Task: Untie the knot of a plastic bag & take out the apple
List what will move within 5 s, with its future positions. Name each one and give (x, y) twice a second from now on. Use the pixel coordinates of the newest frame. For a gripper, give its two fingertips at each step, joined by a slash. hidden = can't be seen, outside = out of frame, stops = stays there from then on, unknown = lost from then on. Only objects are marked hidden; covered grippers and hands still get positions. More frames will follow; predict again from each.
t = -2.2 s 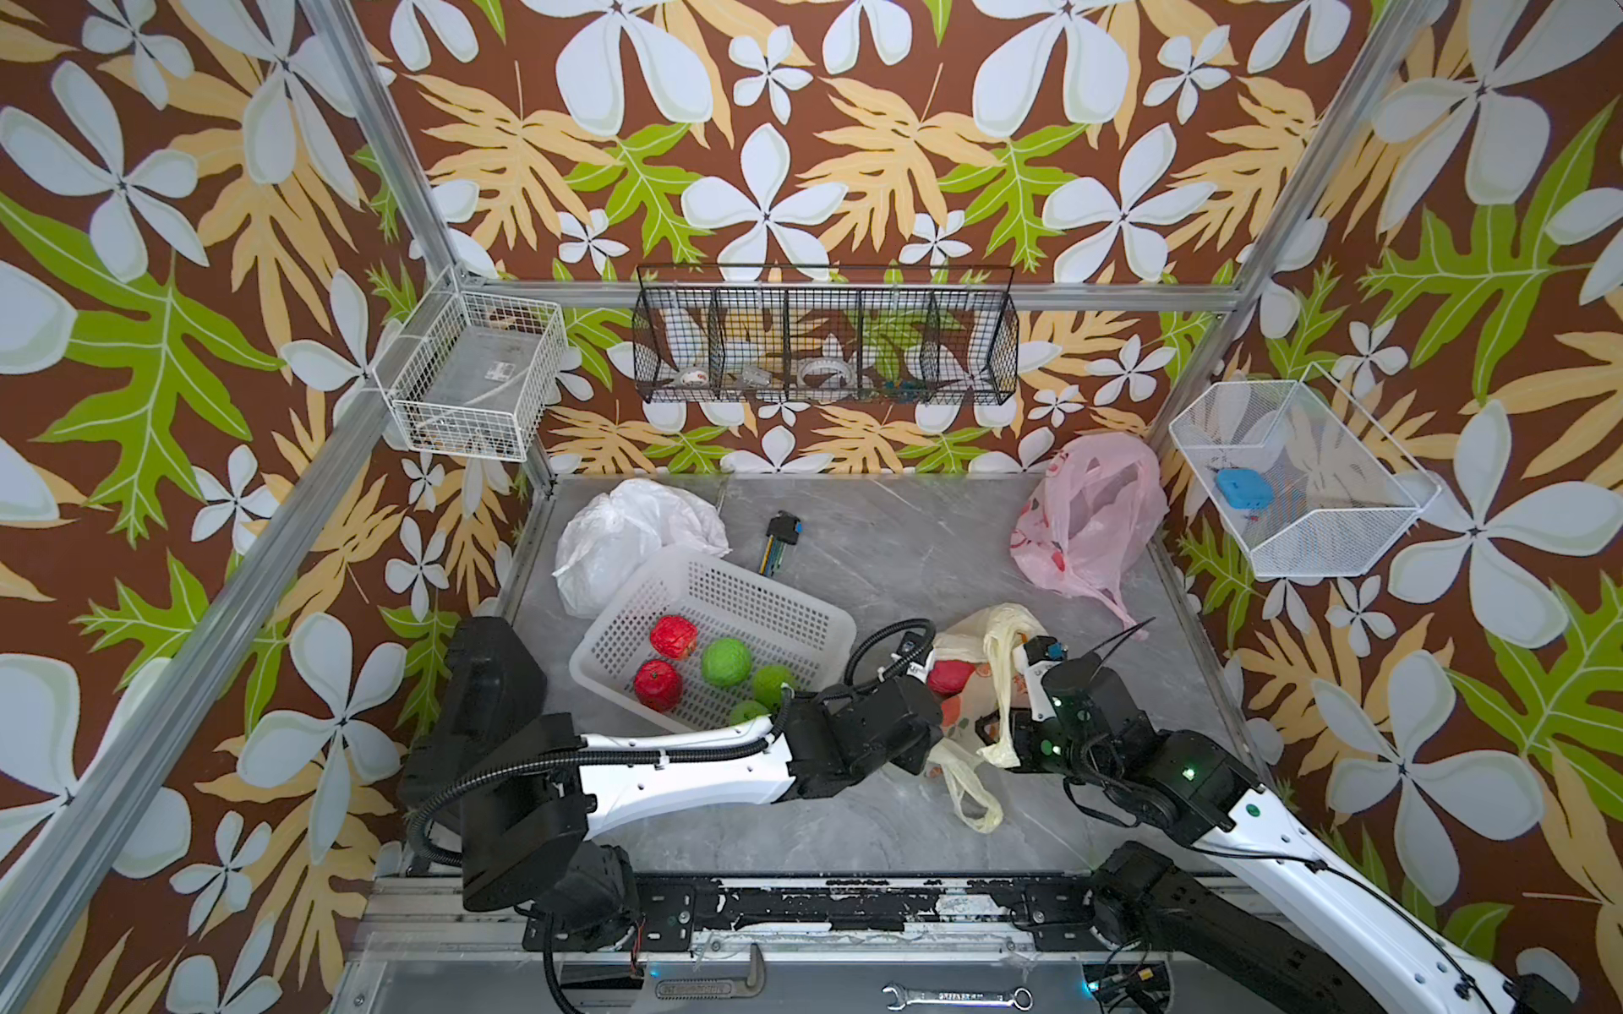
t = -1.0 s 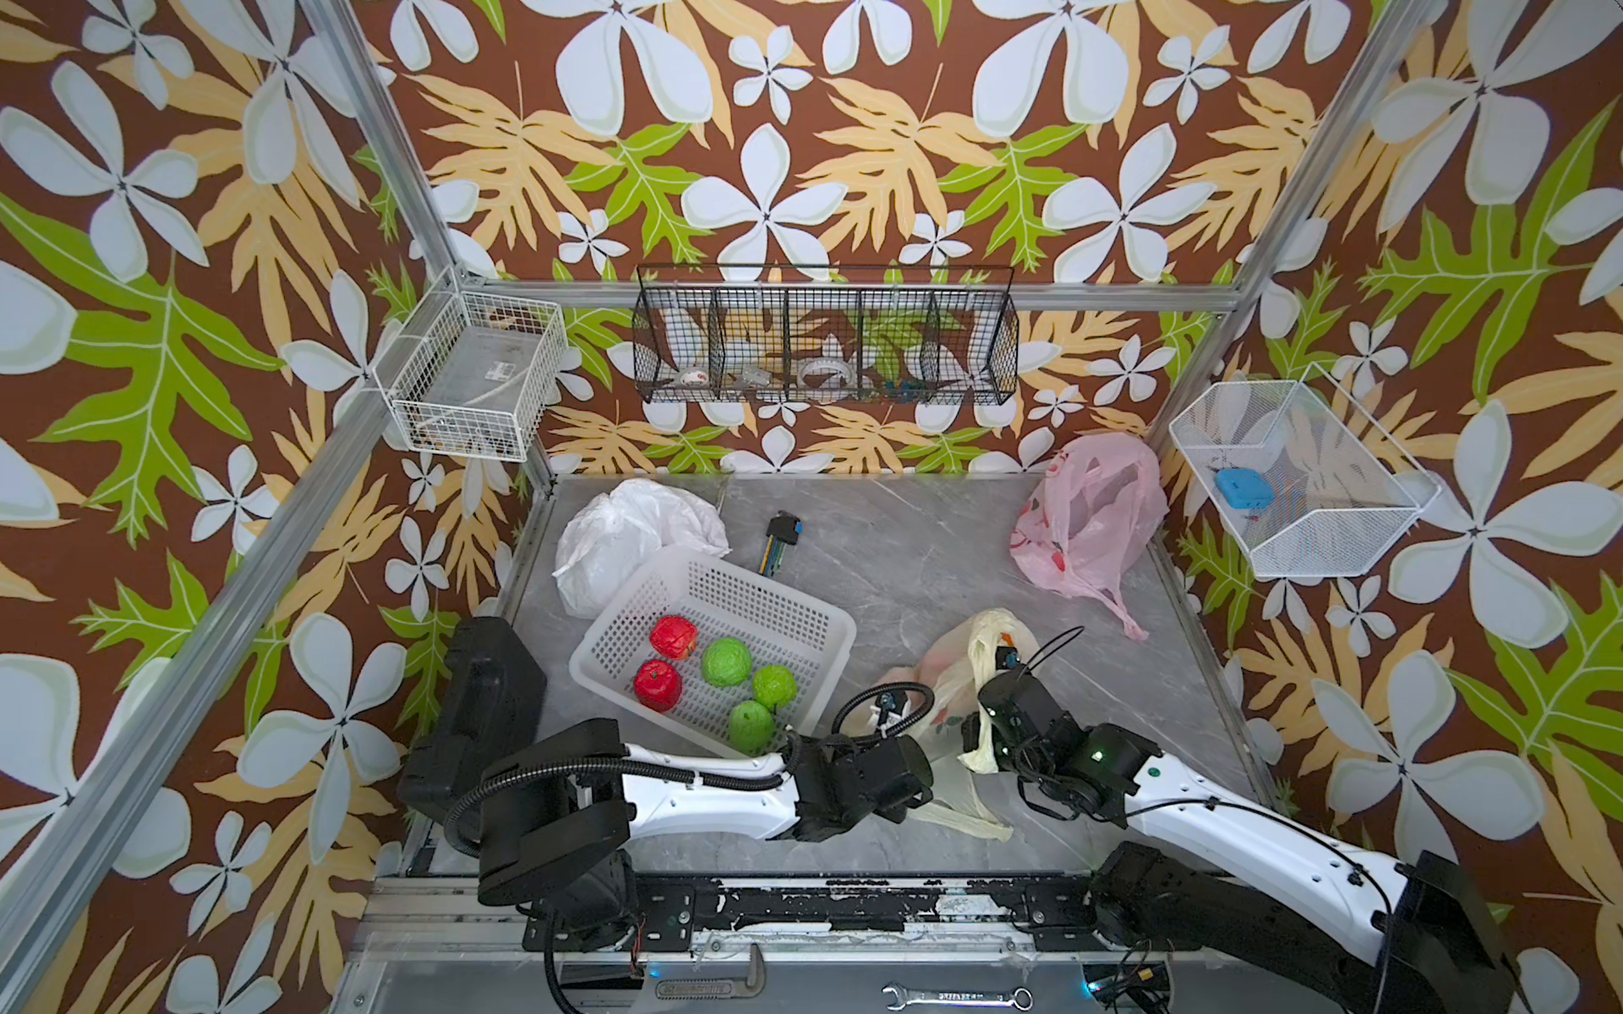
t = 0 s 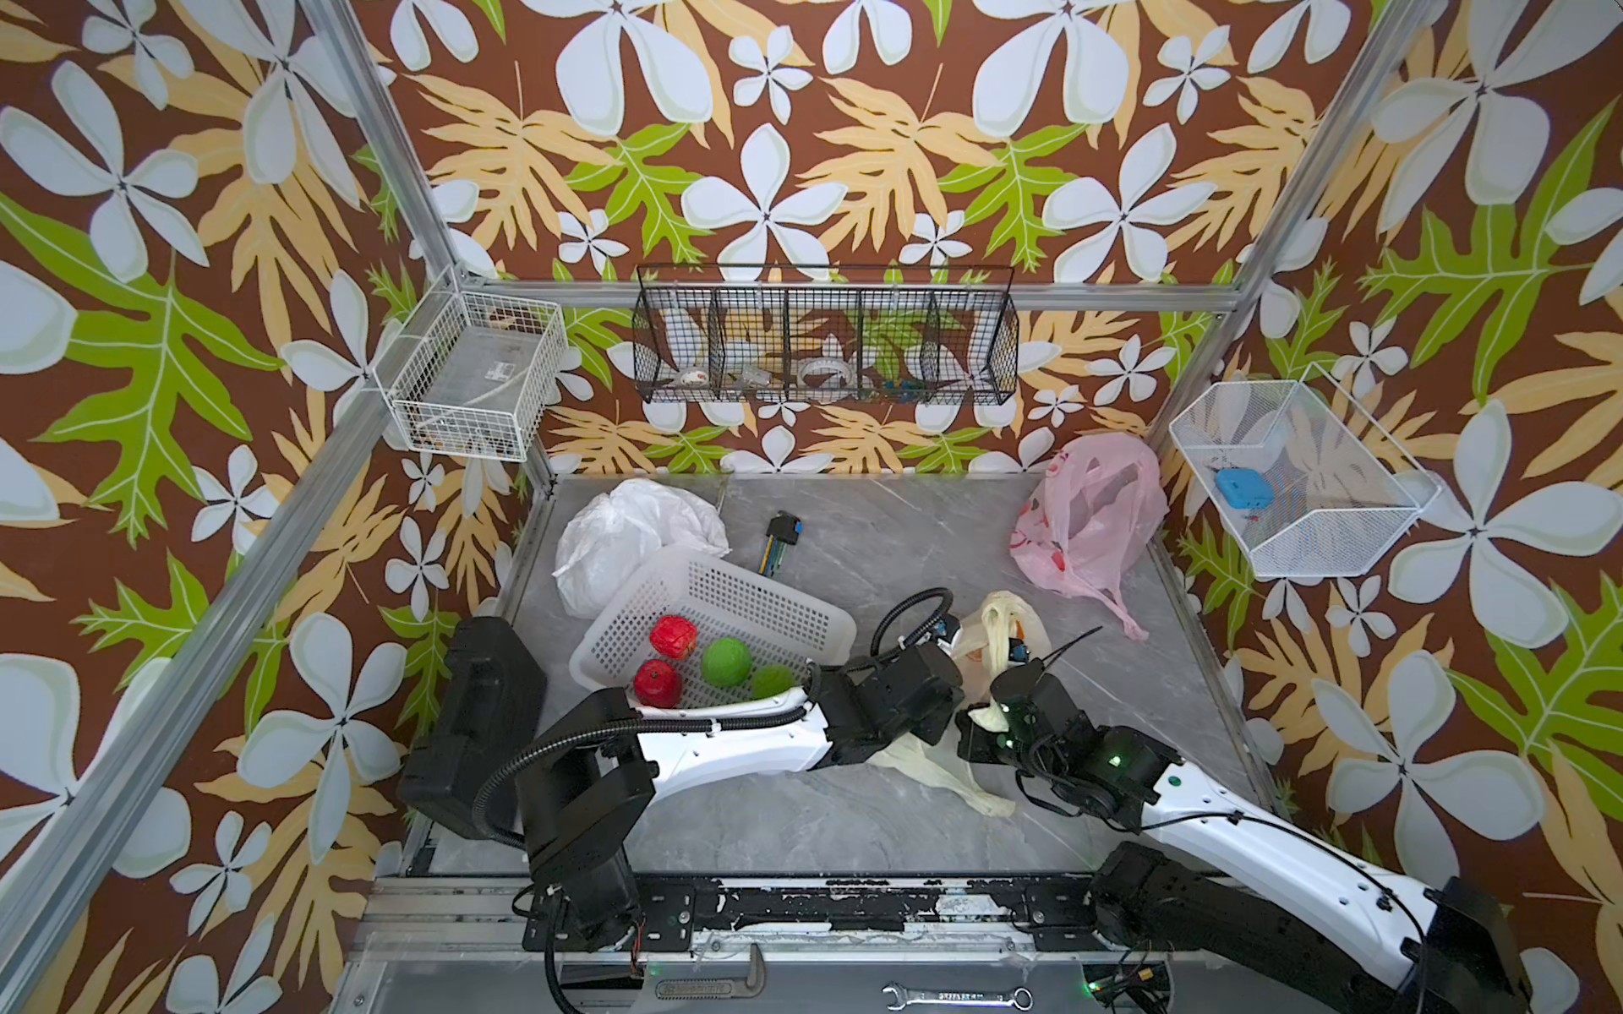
pale yellow plastic bag: (974, 690) (956, 712) (954, 712) (958, 715) (955, 721) (946, 724) (941, 718) (933, 714) stops
pinkish red apple: hidden hidden (908, 695) (935, 683) (951, 677) hidden hidden hidden hidden hidden hidden
robot's left gripper: (935, 685)/(937, 686) (906, 648)/(908, 649) (882, 641)/(910, 652) (890, 687)/(924, 700) (883, 761)/(909, 773) (881, 769)/(891, 773) (889, 762)/(890, 762) (865, 750)/(866, 751) stops
robot's right gripper: (956, 721)/(957, 721) (976, 824)/(977, 823) (953, 823)/(973, 818) (954, 794)/(967, 790) (932, 742)/(947, 739) (928, 739)/(955, 736) (914, 719)/(932, 716) (889, 732)/(932, 723) (876, 726)/(918, 716) (875, 717)/(917, 709) (864, 712)/(893, 706)

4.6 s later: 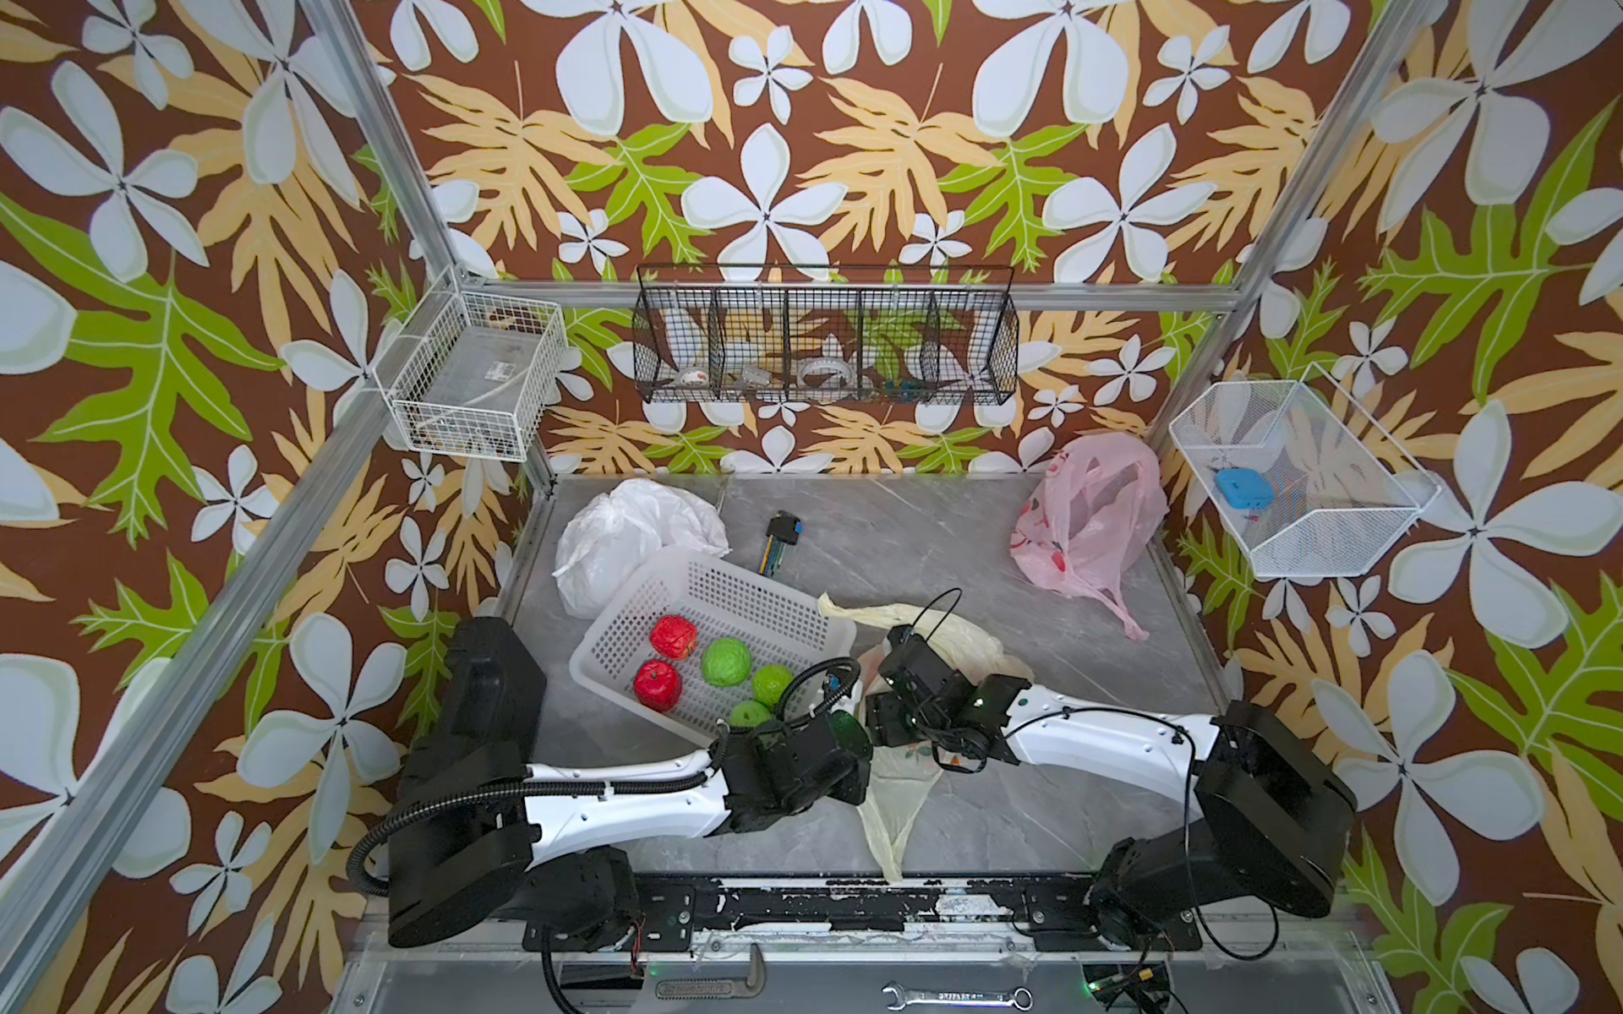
pale yellow plastic bag: (926, 707) (921, 710) (923, 715) (921, 717) (921, 717) (916, 710) (913, 712) (905, 733) (901, 752) stops
dark maroon apple: hidden hidden (913, 712) (901, 717) (896, 715) (881, 712) (897, 708) (901, 699) (834, 638) (756, 624) (744, 645)
robot's left gripper: (862, 752)/(863, 753) (854, 747)/(855, 748) (854, 737)/(855, 738) (859, 735)/(860, 736) (856, 735)/(857, 736) (851, 734)/(853, 734) (849, 736)/(851, 736) (852, 735)/(853, 736) (836, 758)/(837, 758) (833, 758)/(834, 758) (828, 746)/(829, 746)
robot's right gripper: (868, 717)/(911, 709) (874, 709)/(903, 704) (910, 712)/(942, 704) (901, 740)/(941, 728) (886, 712)/(928, 701) (864, 719)/(904, 707) (883, 706)/(913, 697) (907, 720)/(936, 708) (835, 654)/(864, 644) (742, 626)/(781, 609) (790, 641)/(824, 624)

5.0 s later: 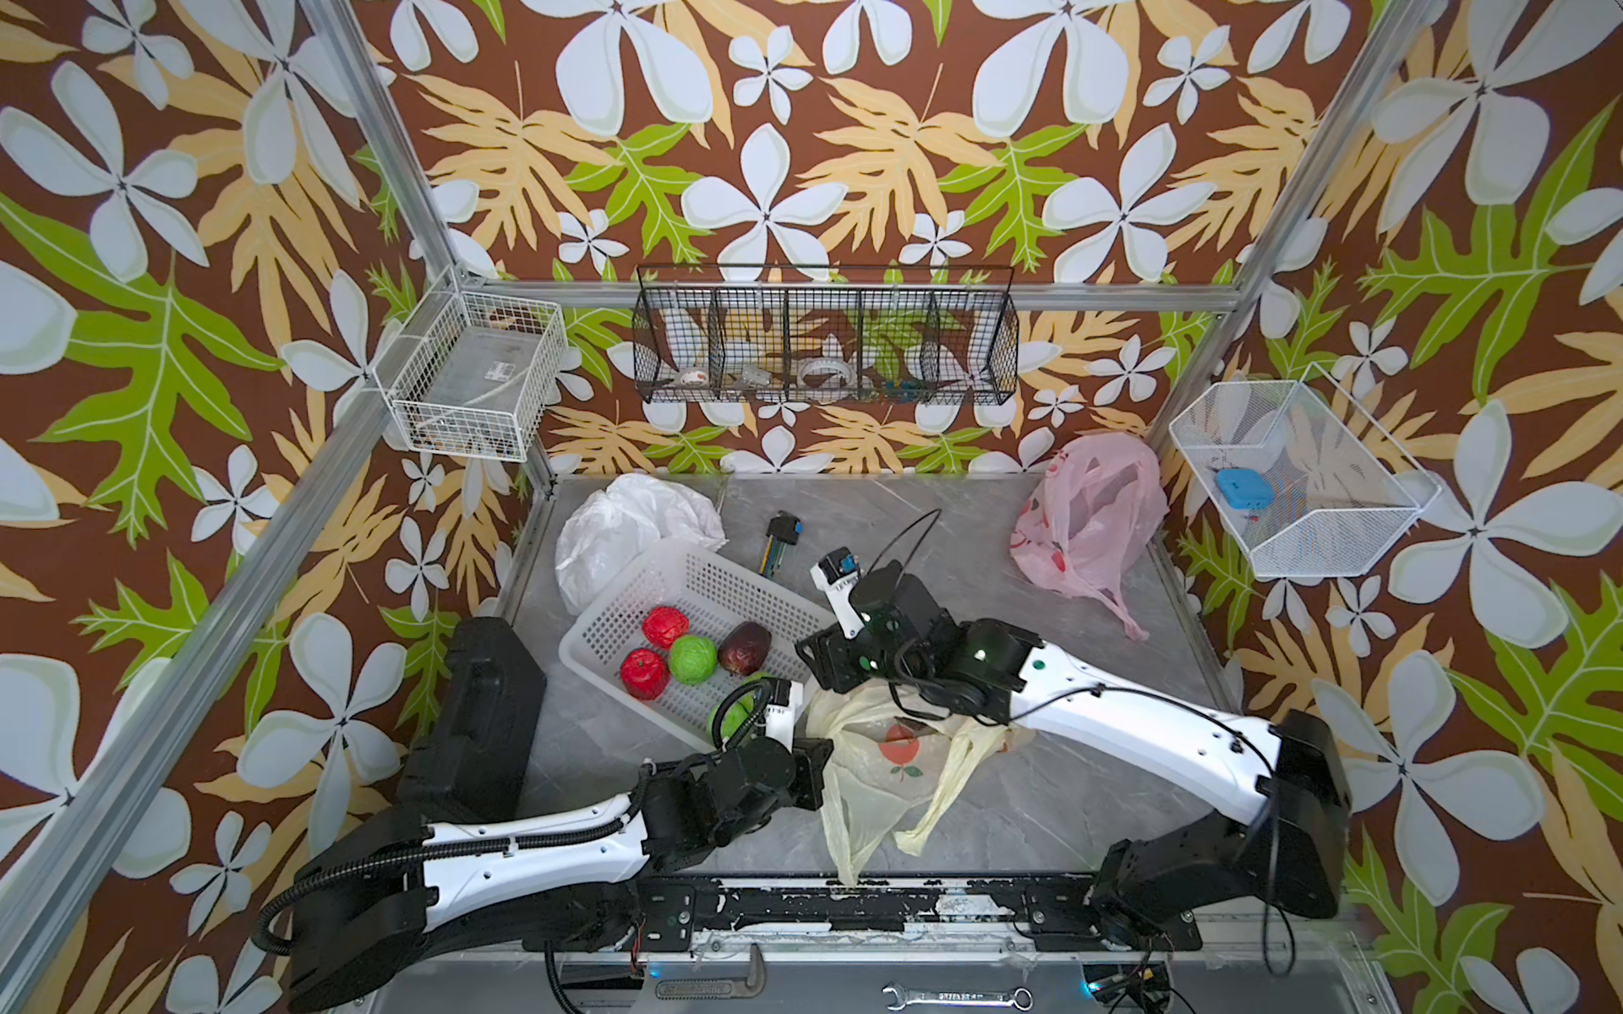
pale yellow plastic bag: (903, 753) (921, 735) (934, 716) (928, 699) (925, 694) (922, 692) (918, 689) (914, 690) (906, 707) (898, 723) (892, 735)
dark maroon apple: hidden (908, 695) (918, 702) hidden hidden hidden hidden hidden hidden hidden (820, 624)
robot's left gripper: (829, 744)/(830, 745) (858, 723)/(859, 723) (873, 723)/(875, 724) (873, 728)/(874, 728) (870, 733)/(871, 733) (865, 732)/(865, 733) (875, 731)/(876, 731) (870, 735)/(871, 735) (860, 709)/(861, 709) (850, 738)/(851, 739) (827, 757)/(827, 757)
robot's right gripper: (795, 649)/(828, 632) (877, 727)/(887, 722) (923, 700)/(949, 695) (899, 684)/(943, 672) (895, 691)/(933, 679) (901, 690)/(920, 682) (886, 670)/(928, 658) (873, 672)/(897, 664) (912, 690)/(940, 680) (890, 639)/(920, 632) (791, 624)/(819, 614)

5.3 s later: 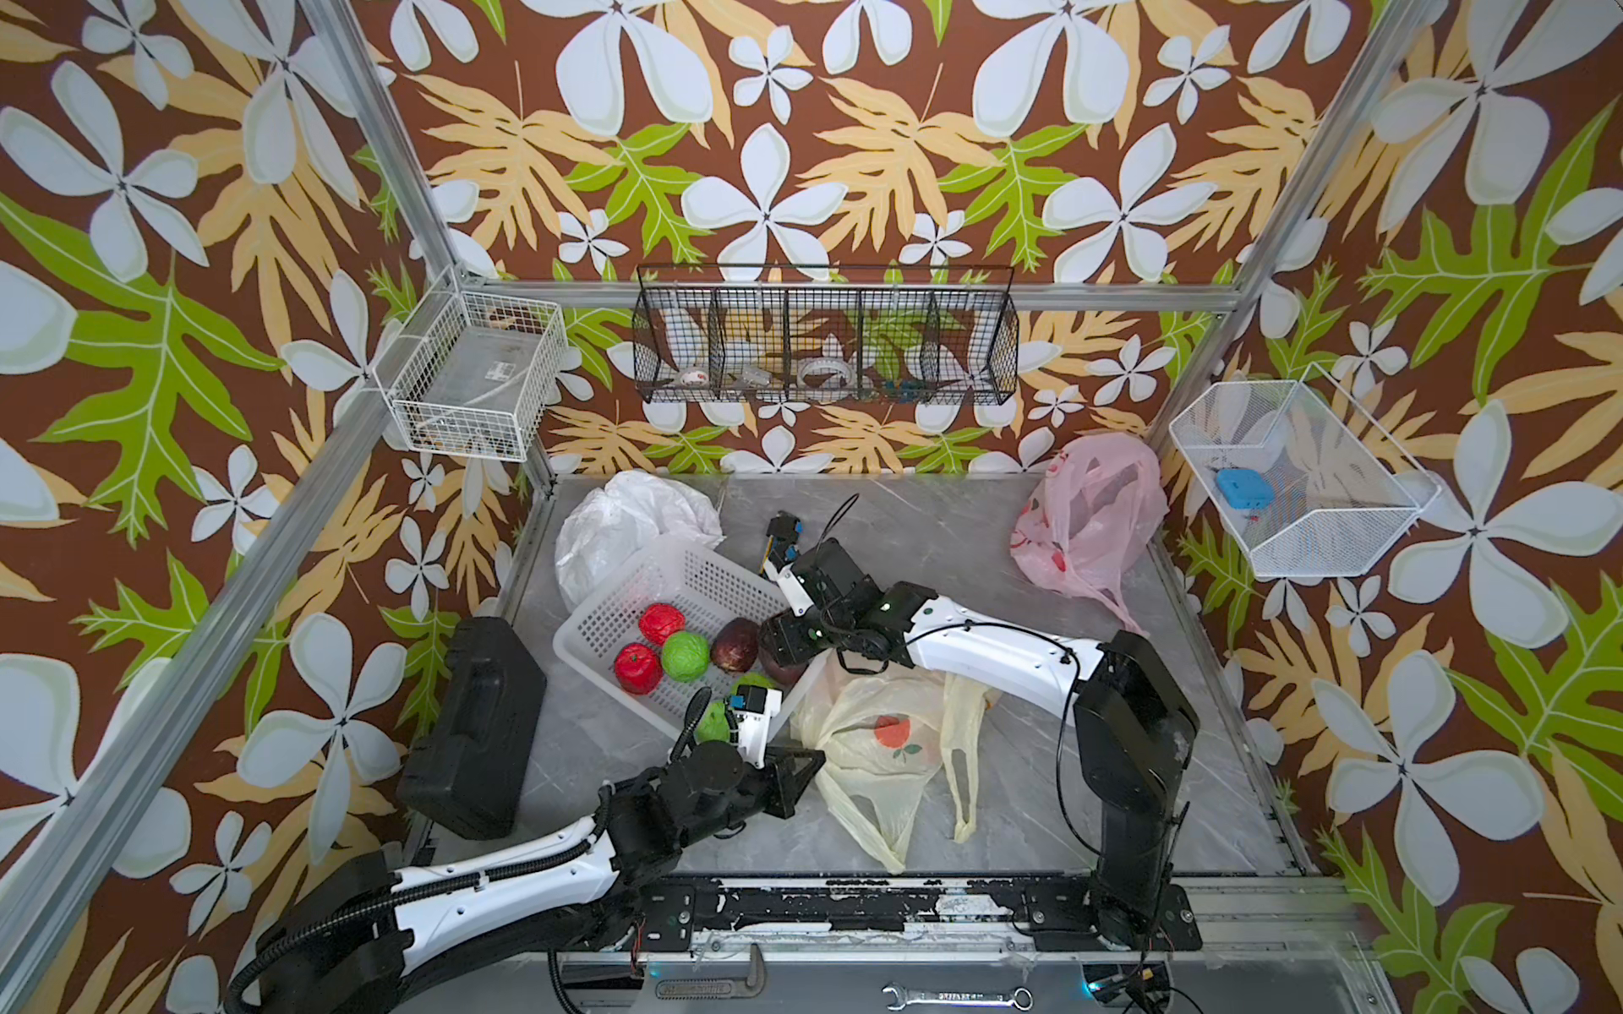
pale yellow plastic bag: (890, 738) (894, 736) (899, 724) (903, 715) (897, 715) (890, 717) (902, 727) (927, 742) (946, 745) stops
robot's left gripper: (822, 756)/(823, 756) (816, 747)/(817, 747) (818, 717)/(819, 717) (818, 736)/(819, 736) (824, 738)/(824, 738) (820, 743)/(821, 743) (812, 747)/(813, 747) (837, 736)/(838, 736) (857, 738)/(858, 738) stops
robot's right gripper: (760, 640)/(795, 621) (785, 641)/(819, 620) (856, 720)/(878, 707) (851, 708)/(873, 699) (811, 701)/(847, 683) (813, 701)/(835, 689) (852, 715)/(876, 701) (899, 722)/(933, 708) (905, 750)/(946, 733) (901, 739)/(930, 726) (913, 724)/(942, 708)

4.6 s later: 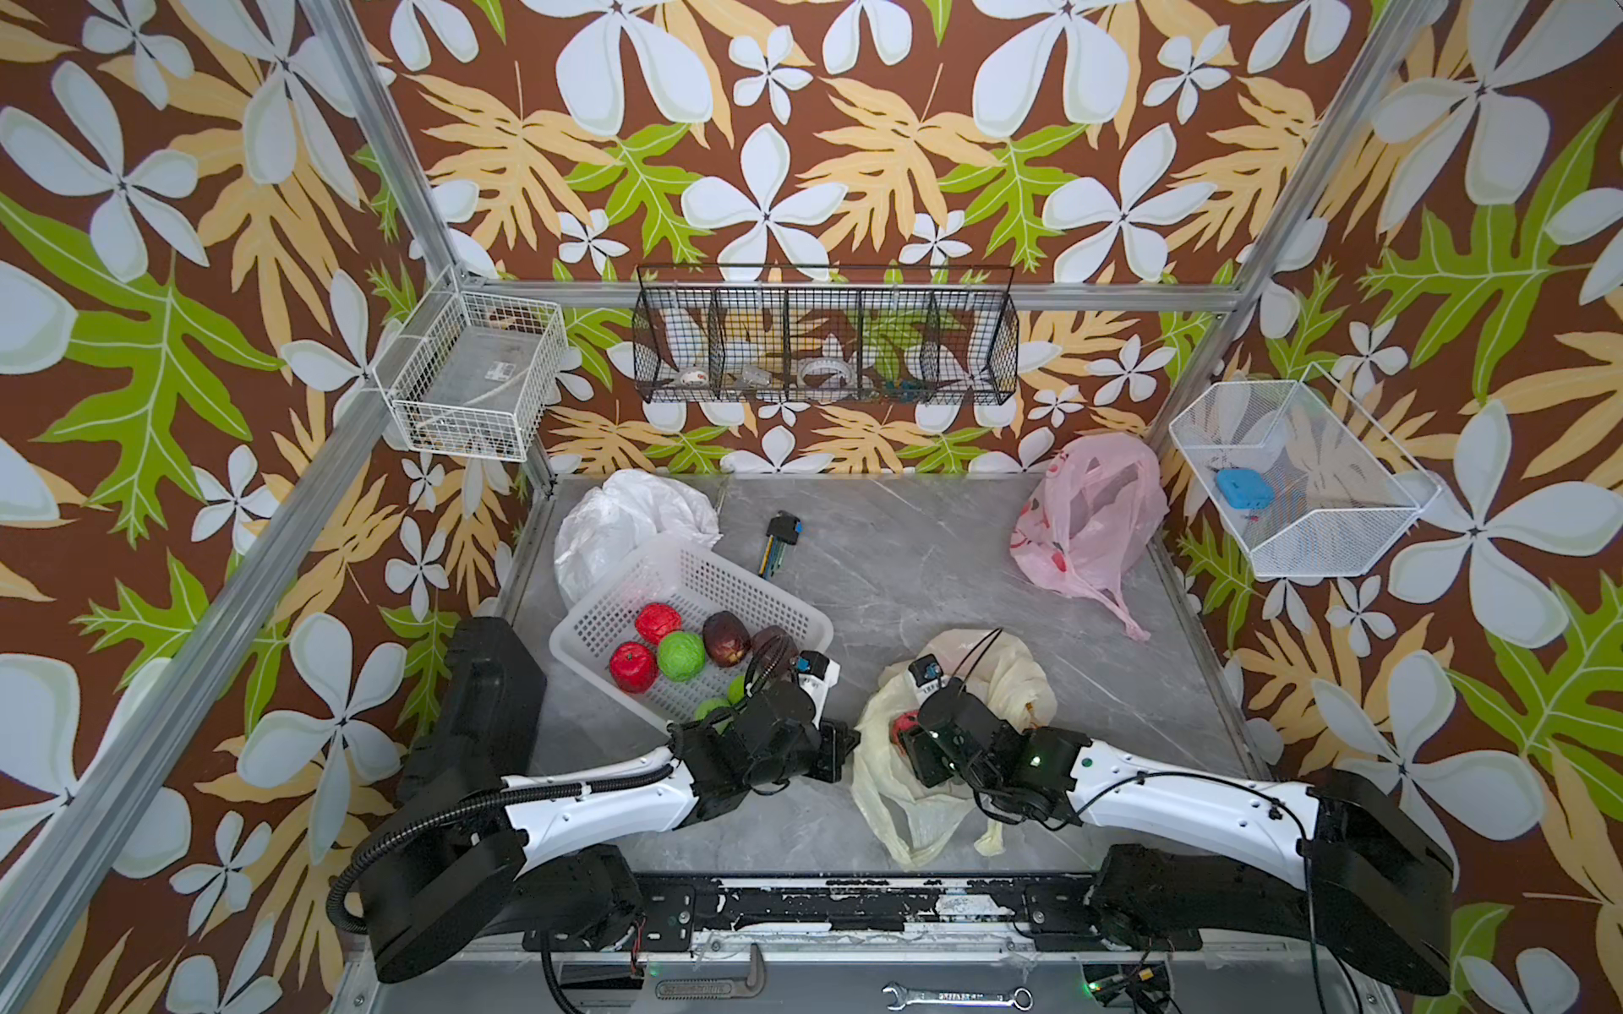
pale yellow plastic bag: (948, 738) (945, 747) (924, 755) (907, 742) (890, 755) (877, 755) (862, 728) (860, 728) (872, 728) (913, 705) (959, 715)
pinkish red apple: (910, 733) (927, 725) (905, 709) (895, 720) (867, 710) (794, 649) (723, 662) (702, 674) stops
red apple: hidden hidden hidden hidden hidden hidden hidden hidden (880, 664) (923, 649) hidden
robot's left gripper: (857, 737)/(858, 737) (855, 736)/(856, 736) (849, 742)/(851, 742) (833, 724)/(834, 725) (822, 728)/(823, 728) (811, 748)/(812, 748) (799, 754)/(799, 754) (789, 753)/(790, 753) (807, 723)/(808, 723) (850, 695)/(851, 696) (890, 696)/(891, 696)
robot's right gripper: (902, 737)/(930, 723) (915, 724)/(944, 706) (897, 699)/(924, 680) (883, 724)/(907, 701) (860, 717)/(881, 694) (785, 652)/(811, 636) (708, 663)/(741, 644) (713, 652)/(750, 629) (815, 620)/(853, 597) (895, 694)/(927, 670) (963, 734)/(1000, 714)

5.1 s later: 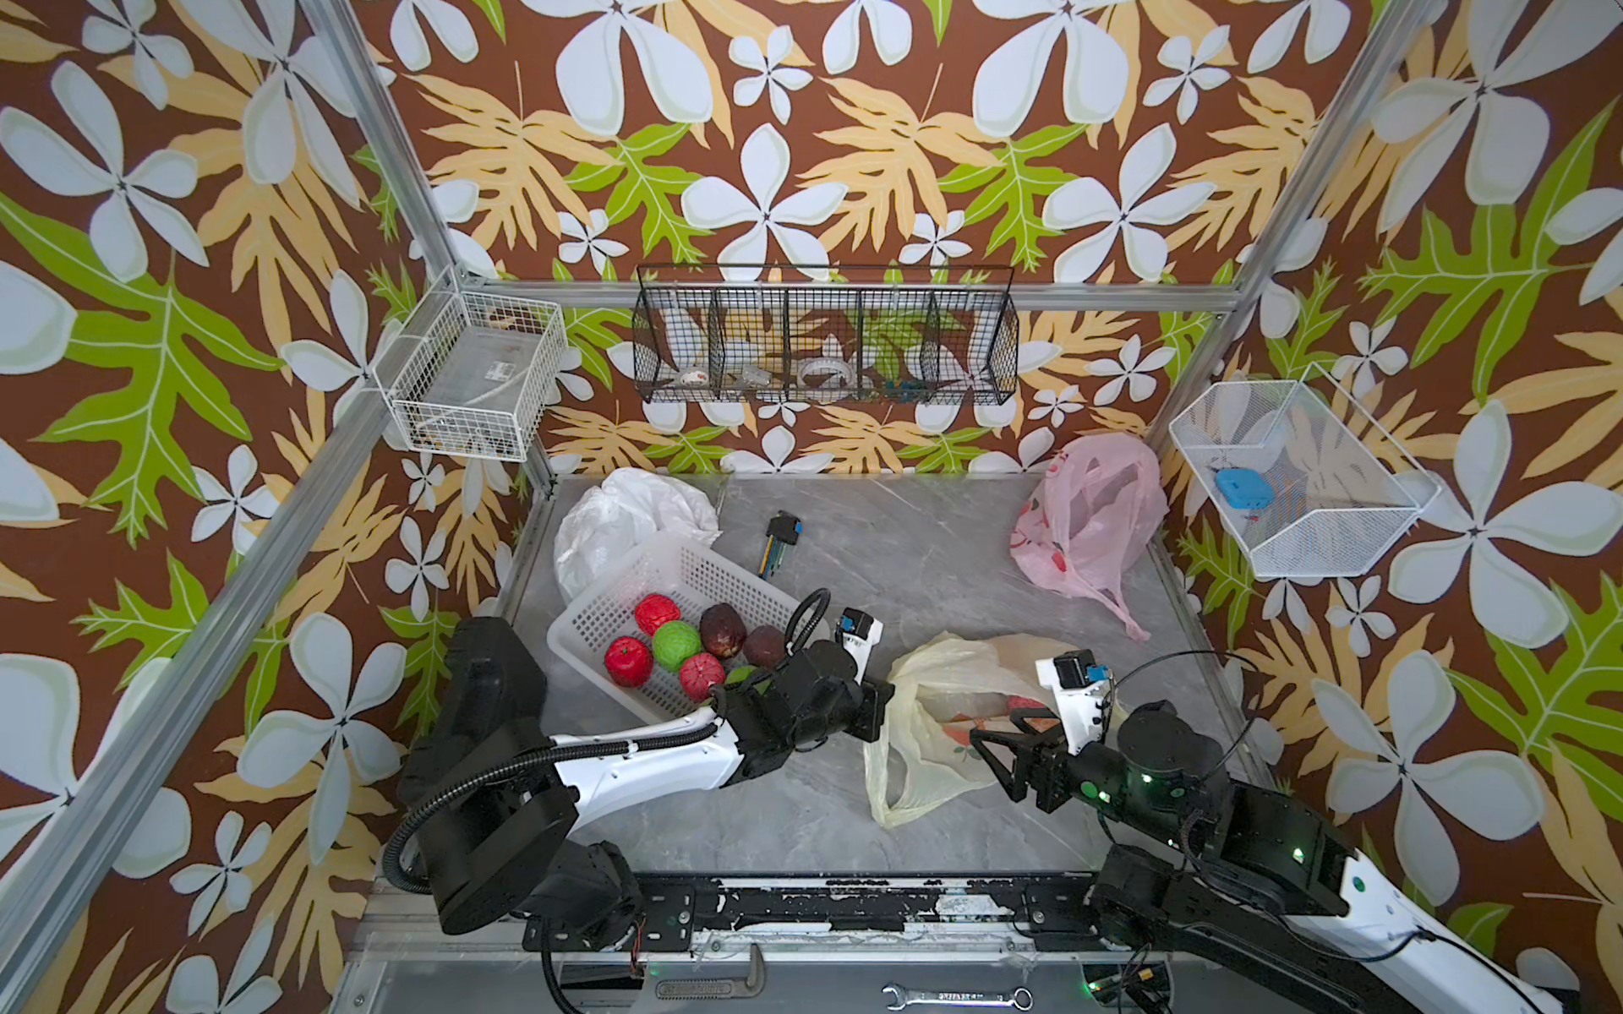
pale yellow plastic bag: (969, 717) (951, 697) (954, 725) (943, 648) (936, 644) (948, 648) (954, 659) (959, 677) (943, 682) (918, 684) (907, 676)
robot's left gripper: (891, 689)/(892, 690) (907, 669)/(908, 669) (902, 683)/(903, 683) (880, 640)/(881, 640) (867, 649)/(868, 649) (886, 657)/(887, 658) (865, 701)/(867, 701) (869, 728)/(870, 728) (877, 739)/(878, 739) (856, 754)/(857, 754) (843, 750)/(844, 751)
robot's right gripper: (968, 736)/(1006, 717) (890, 692)/(925, 665) (872, 623)/(918, 587) (915, 492)/(960, 487) (915, 667)/(950, 666) (938, 679)/(962, 682) (927, 653)/(942, 656) (955, 674)/(971, 677) (917, 639)/(936, 644) (867, 627)/(897, 637) (852, 630)/(871, 635)

